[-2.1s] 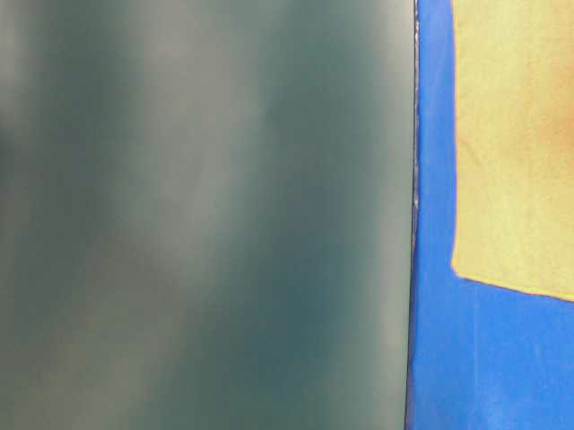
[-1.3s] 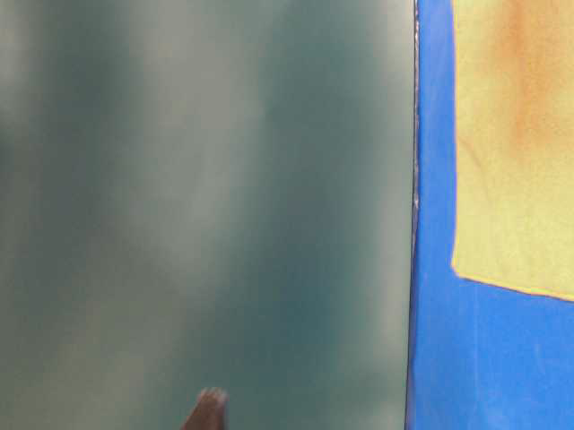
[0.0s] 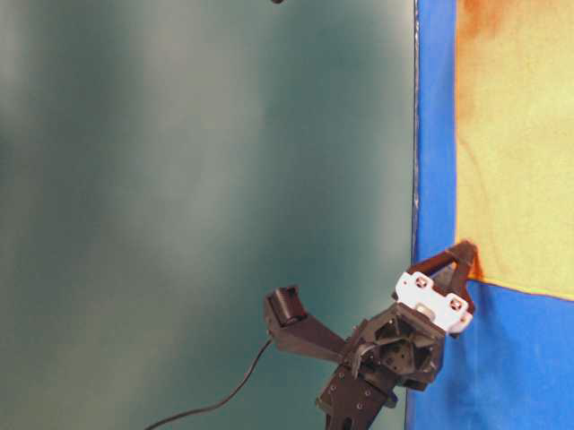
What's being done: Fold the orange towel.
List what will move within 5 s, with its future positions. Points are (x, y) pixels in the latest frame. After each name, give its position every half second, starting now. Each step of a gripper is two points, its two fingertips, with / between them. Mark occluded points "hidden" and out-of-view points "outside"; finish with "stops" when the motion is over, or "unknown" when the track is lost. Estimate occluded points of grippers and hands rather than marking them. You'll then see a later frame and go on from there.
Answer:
orange towel: (515, 143) (510, 143) (495, 140) (497, 140) (528, 142) (545, 144) stops
robot's left gripper: (443, 267)/(461, 242) (460, 255)/(462, 253) (408, 250)/(410, 248) (426, 255)/(428, 253) (507, 266)/(512, 266) outside outside (456, 273)/(502, 281) (468, 261)/(507, 253) (506, 260)/(546, 249) (545, 252)/(552, 250)
robot's right gripper: (458, 1)/outside outside outside outside outside outside outside outside outside outside outside

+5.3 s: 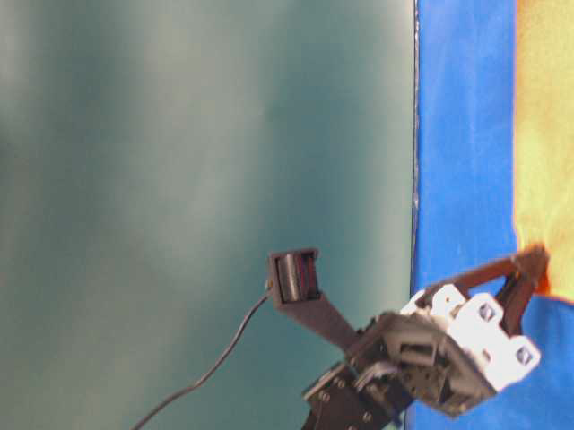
orange towel: (544, 149) (473, 153) (469, 149) (435, 81) (441, 69) (470, 58) (499, 47) (512, 55) (503, 89) (507, 121) (508, 128)
robot's left gripper: (541, 260)/(547, 259) (393, 264)/(396, 263) (378, 250)/(380, 249) (338, 107)/(340, 106) (321, 11)/(324, 8) outside outside (539, 89)/(546, 86) (535, 105)/(561, 94) (522, 115)/outside (454, 240)/(509, 260)
robot's right gripper: outside outside outside (325, 38)/(320, 30) (303, 146)/(298, 136) (302, 100)/(297, 90) (324, 63)/(318, 54) (379, 161)/(371, 153) (375, 174)/(366, 166) (383, 188)/(357, 168) (389, 139)/(360, 127)

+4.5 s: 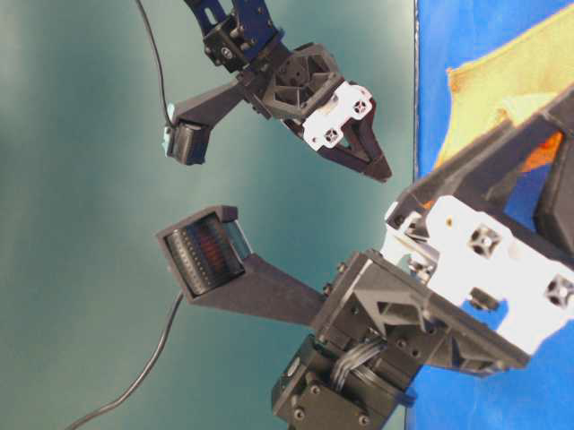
orange towel: (507, 121) (508, 128) (510, 136) (511, 143) (511, 143) (511, 143) (513, 142) (513, 141) (492, 143) (486, 139) (531, 117)
robot's left gripper: (522, 115)/outside (454, 240)/(508, 261) (330, 371)/(333, 415) (292, 425)/outside (295, 314)/(303, 307) (382, 233)/(406, 202) (442, 226)/(463, 203) (451, 212)/(454, 209) (400, 214)/(402, 212) (395, 217)/(398, 216) (517, 223)/(523, 224)
robot's right gripper: (383, 188)/(357, 168) (389, 138)/(360, 127) (365, 6)/(348, 23) outside (331, 27)/(326, 24) (440, 85)/(421, 66) (468, 96)/(452, 80) (462, 95)/(455, 87) (414, 96)/(408, 88) (416, 65)/(408, 60) (496, 13)/(482, 15)

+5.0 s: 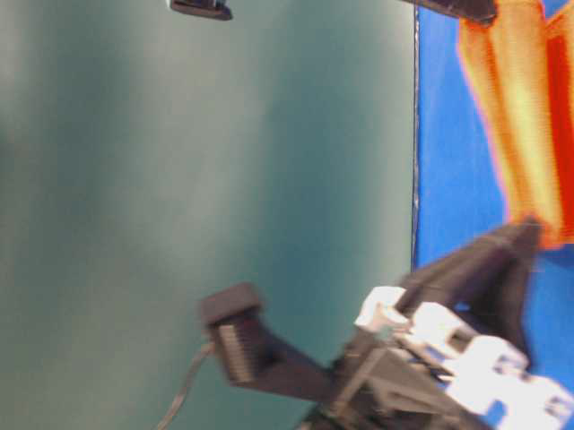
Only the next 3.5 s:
orange towel: (531, 116) (542, 128) stops
robot's left gripper: (518, 223)/(524, 224) outside (533, 230)/outside (347, 324)/(375, 355) outside outside outside outside
robot's right gripper: (496, 13)/(482, 15) (571, 5)/(553, 10) (553, 14)/(509, 31) outside outside outside outside outside

